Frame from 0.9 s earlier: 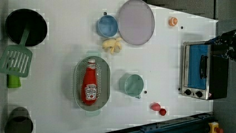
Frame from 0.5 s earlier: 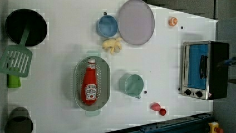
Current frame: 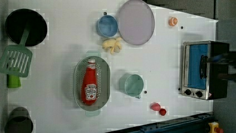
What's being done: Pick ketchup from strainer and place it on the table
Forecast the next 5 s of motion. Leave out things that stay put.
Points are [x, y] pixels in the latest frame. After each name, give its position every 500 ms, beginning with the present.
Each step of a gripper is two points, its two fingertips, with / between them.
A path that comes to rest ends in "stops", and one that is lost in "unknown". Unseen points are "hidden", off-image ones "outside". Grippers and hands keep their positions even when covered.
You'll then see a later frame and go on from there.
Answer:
red ketchup bottle: [90, 84] [90, 84] [90, 84] [90, 84] [89, 84] [88, 84] [90, 85] [95, 86] [107, 85] [140, 59] [179, 44]
black robot gripper: [206, 60]/[218, 76] [144, 83]/[152, 94] [94, 97]/[101, 106] [89, 97]/[98, 103] [85, 95]/[95, 98] [81, 90]/[93, 93] [83, 89]/[95, 94] [86, 91]/[98, 97] [97, 90]/[110, 97] [133, 60]/[143, 68] [176, 40]/[185, 50]

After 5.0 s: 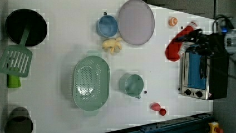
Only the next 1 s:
red ketchup bottle: [180, 43] [172, 53] [164, 63]
black robot gripper: [176, 39]/[185, 50] [168, 49]/[176, 59] [159, 59]/[167, 68]

